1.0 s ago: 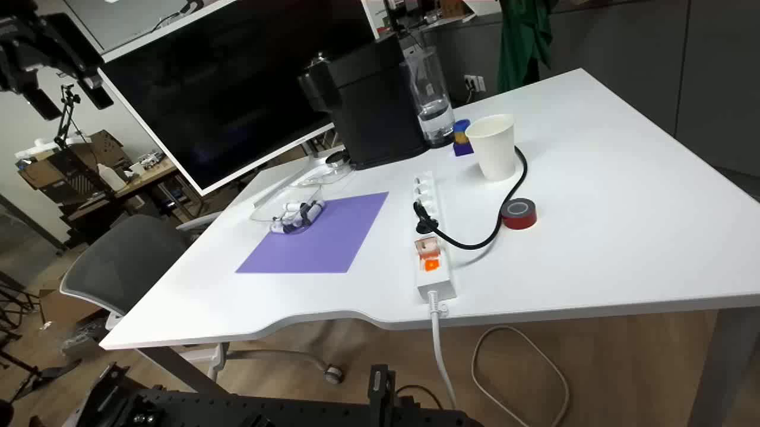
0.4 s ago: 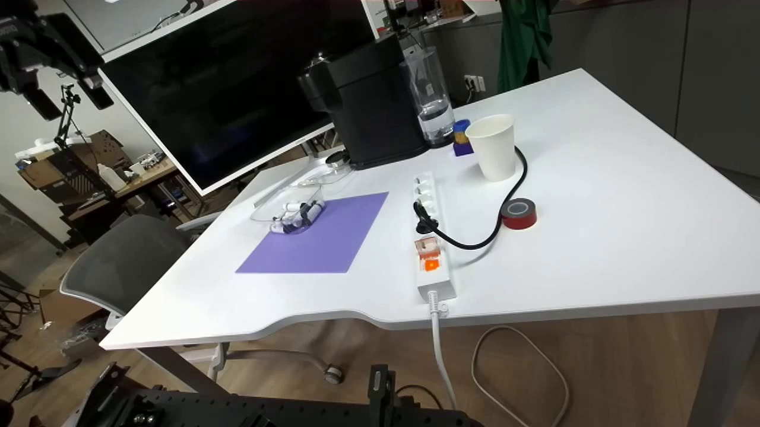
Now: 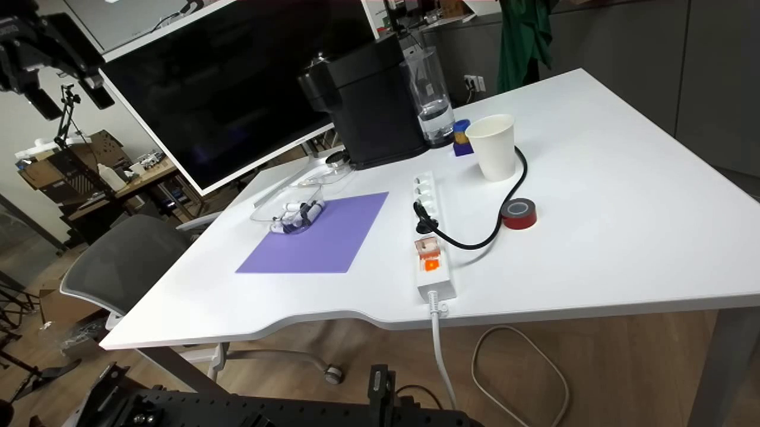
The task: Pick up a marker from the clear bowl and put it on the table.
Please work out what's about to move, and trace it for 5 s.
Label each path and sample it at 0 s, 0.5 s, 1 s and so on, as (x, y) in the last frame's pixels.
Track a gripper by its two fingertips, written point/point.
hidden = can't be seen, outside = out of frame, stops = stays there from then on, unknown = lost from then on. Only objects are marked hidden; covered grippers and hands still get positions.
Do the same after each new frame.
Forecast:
black two-finger gripper: (56, 116)/(106, 107) (137, 124)/(179, 107) (196, 144)/(234, 117) (222, 150)/(261, 121) (233, 161)/(271, 132) (245, 181)/(279, 154) (256, 194)/(288, 169) (268, 207)/(297, 183) (273, 212)/(303, 190) (284, 213)/(303, 200) (290, 207)/(298, 201)

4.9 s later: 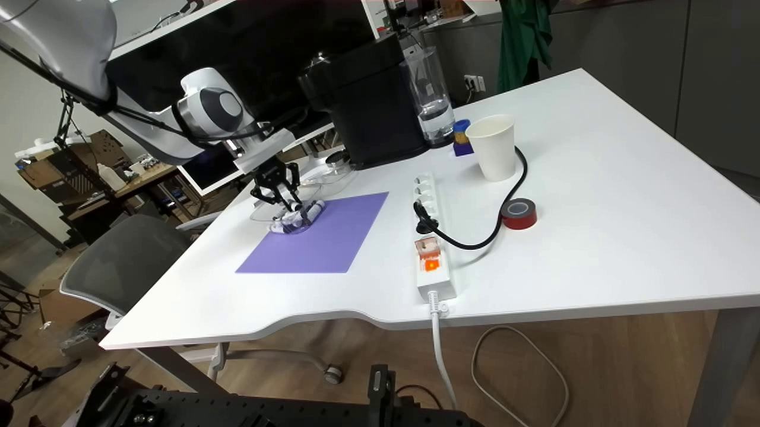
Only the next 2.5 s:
white marker with black cap: (296, 209) (286, 184) (299, 186) (314, 205) (328, 229) (330, 232)
black two-finger gripper: (291, 210)/(299, 204) (282, 188)/(291, 181) (295, 191)/(306, 183) (307, 208)/(322, 199) (317, 231)/(338, 220) (297, 213)/(330, 197)

